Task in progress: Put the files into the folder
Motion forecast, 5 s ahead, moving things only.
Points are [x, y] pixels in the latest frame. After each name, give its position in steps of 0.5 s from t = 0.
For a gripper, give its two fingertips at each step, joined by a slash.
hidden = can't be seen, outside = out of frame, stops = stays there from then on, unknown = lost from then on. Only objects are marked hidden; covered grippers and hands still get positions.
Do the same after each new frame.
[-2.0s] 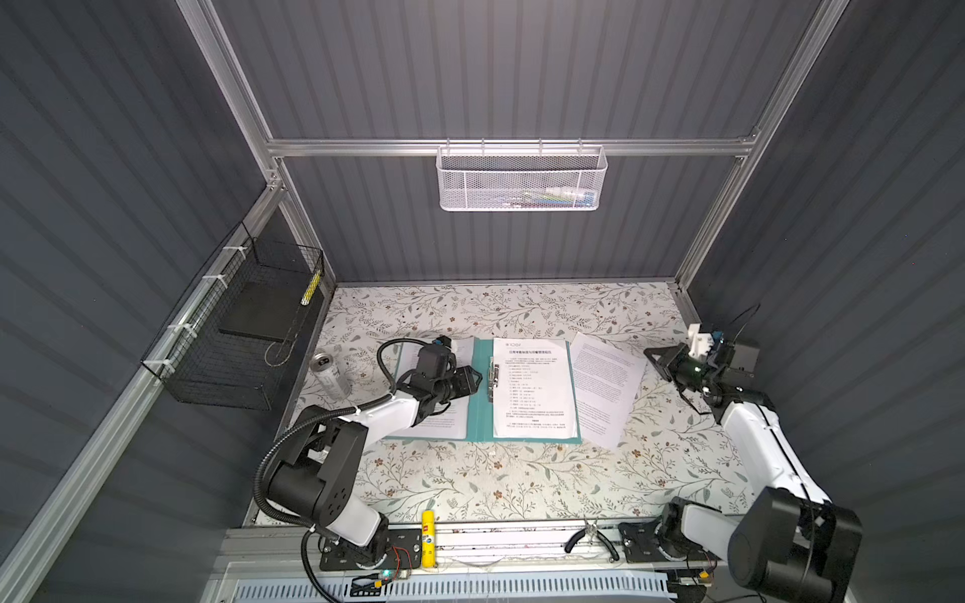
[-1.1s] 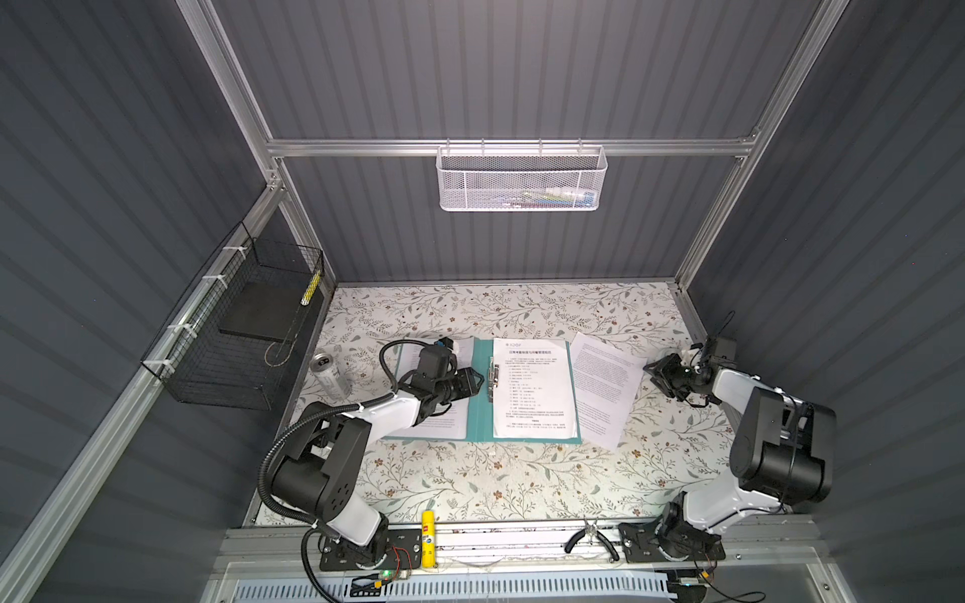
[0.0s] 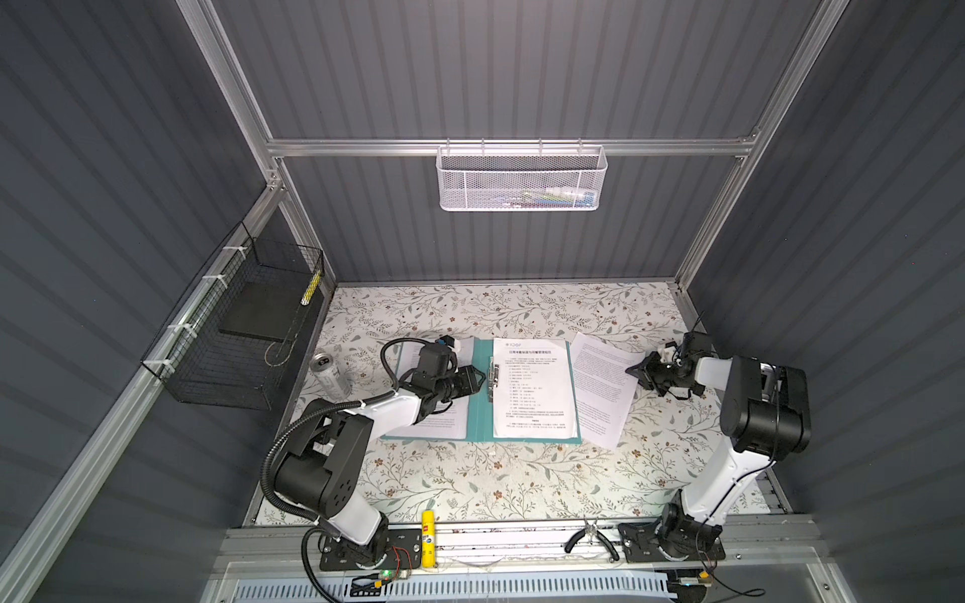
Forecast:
printed white paper sheet: [606, 389] [608, 387] [613, 371] [605, 361] [576, 360] [551, 365] [556, 376] [548, 379] [538, 381] stops
robot's left gripper: [473, 380]/[486, 377] [466, 369]/[479, 366] [458, 367]/[472, 365] [455, 365]/[471, 363] [452, 364]/[468, 361] stops
robot's right gripper: [626, 371]/[628, 375] [632, 364]/[633, 365] [640, 330]/[641, 331] [631, 316]/[632, 317] [593, 315]/[594, 316] [579, 320]/[580, 321] [565, 336]/[566, 337] [560, 340]/[560, 341] [552, 342]/[553, 342] stops

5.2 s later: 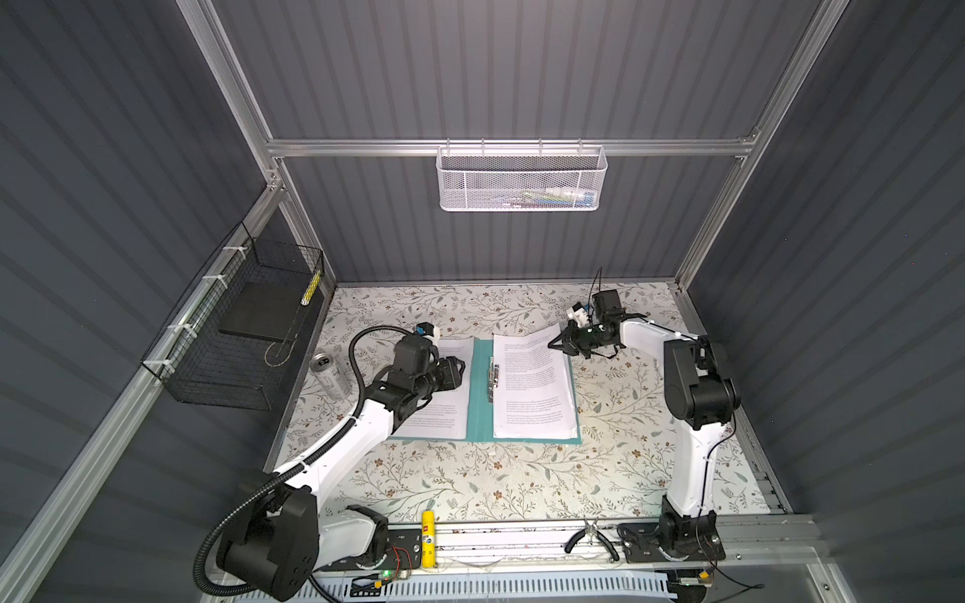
robot's left gripper: [447, 367]/[463, 365] [447, 367]/[463, 365] [447, 367]/[464, 364] [448, 367]/[465, 365] [457, 367]/[472, 365] [481, 356]/[494, 355] [487, 358]/[500, 357] stops
robot's right gripper: [548, 346]/[548, 347] [548, 349]/[549, 349] [551, 347]/[558, 352] [560, 347]/[571, 354] [564, 332]/[573, 337] [546, 345]/[554, 349] stops

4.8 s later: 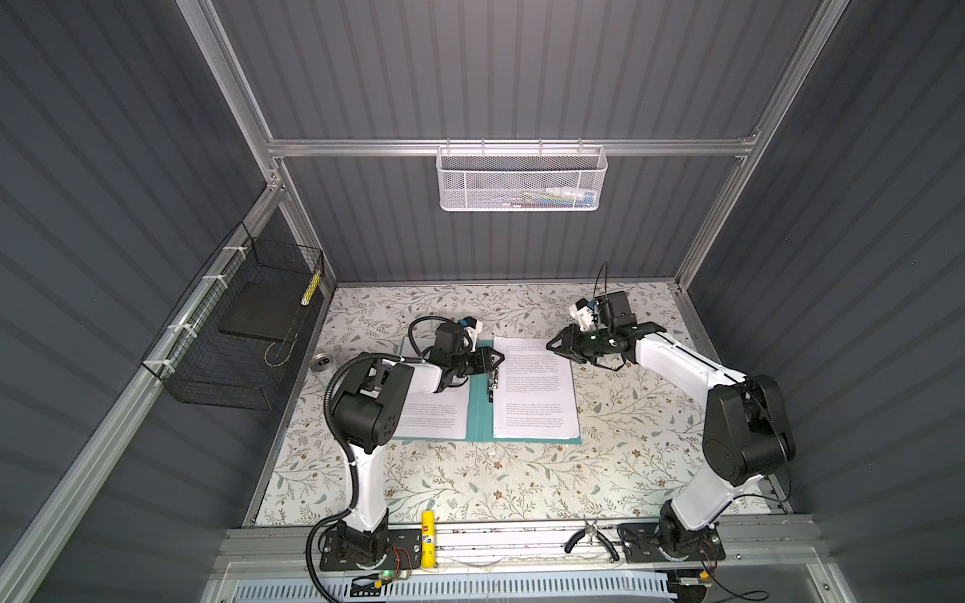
robot's left gripper: [494, 359]/[504, 357] [496, 359]/[506, 357] [496, 363]/[507, 362] [466, 385]/[479, 384] [457, 403]/[470, 401] [455, 405]/[467, 403] stops
robot's right gripper: [546, 347]/[554, 351] [545, 347]/[553, 352] [532, 356]/[539, 360] [502, 374]/[508, 377] [489, 379]/[495, 383] [485, 376]/[489, 381] [486, 382]/[490, 386] stops

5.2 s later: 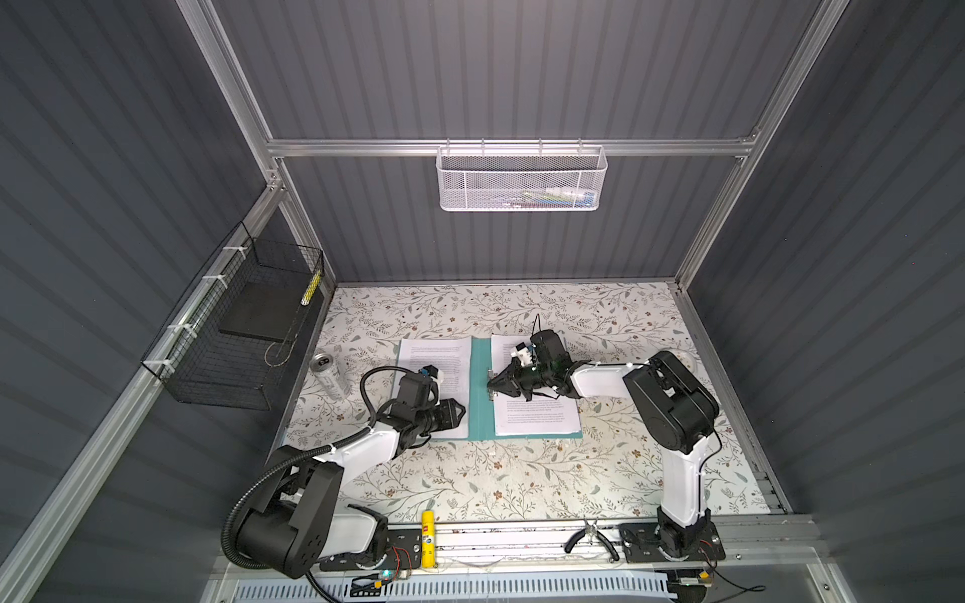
robot's left gripper: [452, 412]/[464, 410] [452, 416]/[462, 414] [452, 414]/[462, 412] [452, 412]/[462, 409] [454, 406]/[464, 404] [453, 405]/[463, 402] [446, 402]/[465, 397] [434, 362]/[464, 357] [400, 351]/[431, 343] [385, 370]/[413, 358] [399, 387]/[424, 374]
robot's right gripper: [488, 385]/[489, 387] [491, 386]/[492, 387] [498, 395]/[499, 396] [504, 400]/[505, 401] [507, 399]/[508, 400] [498, 397]/[499, 398] [503, 387]/[512, 396] [530, 344]/[540, 361] [566, 353]/[592, 365] [576, 368]/[604, 381] [572, 373]/[596, 388]

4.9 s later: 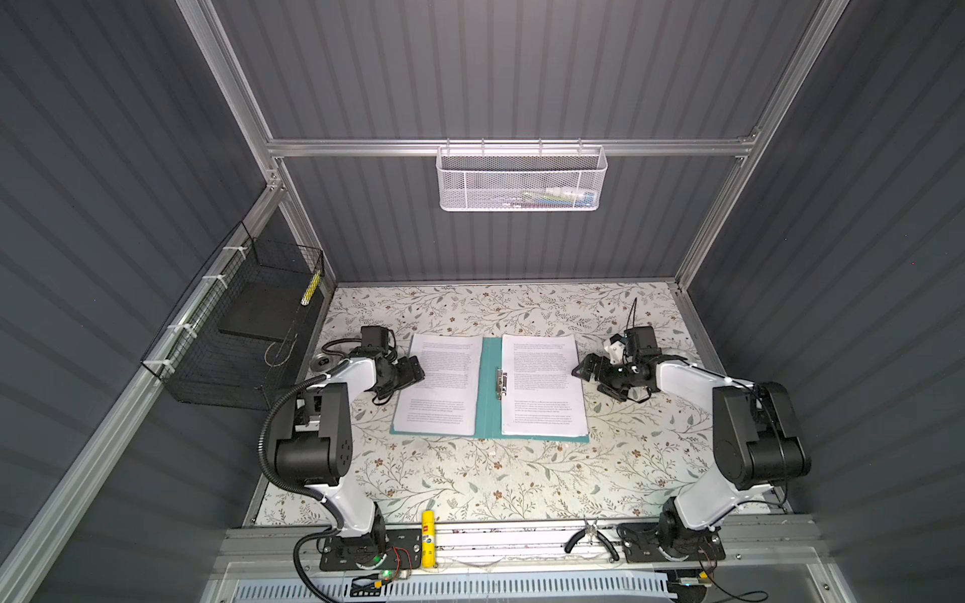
printed white paper sheet: [541, 387] [547, 384] [558, 377] [557, 378] [556, 379] [555, 378] [544, 375] [536, 378] hidden hidden hidden
teal folder with metal clip: [490, 387] [496, 386] [507, 378] [518, 374] [530, 372] [539, 369] [535, 366] [530, 369] stops
robot's left gripper: [398, 387]/[424, 375] [407, 386]/[430, 373] [419, 368]/[434, 356] [440, 357]/[451, 345] [481, 334]/[495, 325] [521, 346]/[538, 339] [525, 349]/[542, 342] [515, 352]/[535, 347] [474, 350]/[505, 349] [389, 376]/[427, 373] [361, 385]/[397, 378]
robot's right gripper: [573, 373]/[597, 388] [566, 368]/[586, 384] [564, 363]/[581, 379] [561, 365]/[578, 382] [561, 368]/[577, 386] [562, 361]/[579, 381] [549, 355]/[566, 373] [559, 354]/[583, 371] [593, 344]/[624, 356] [593, 360]/[624, 364] [602, 348]/[638, 353]

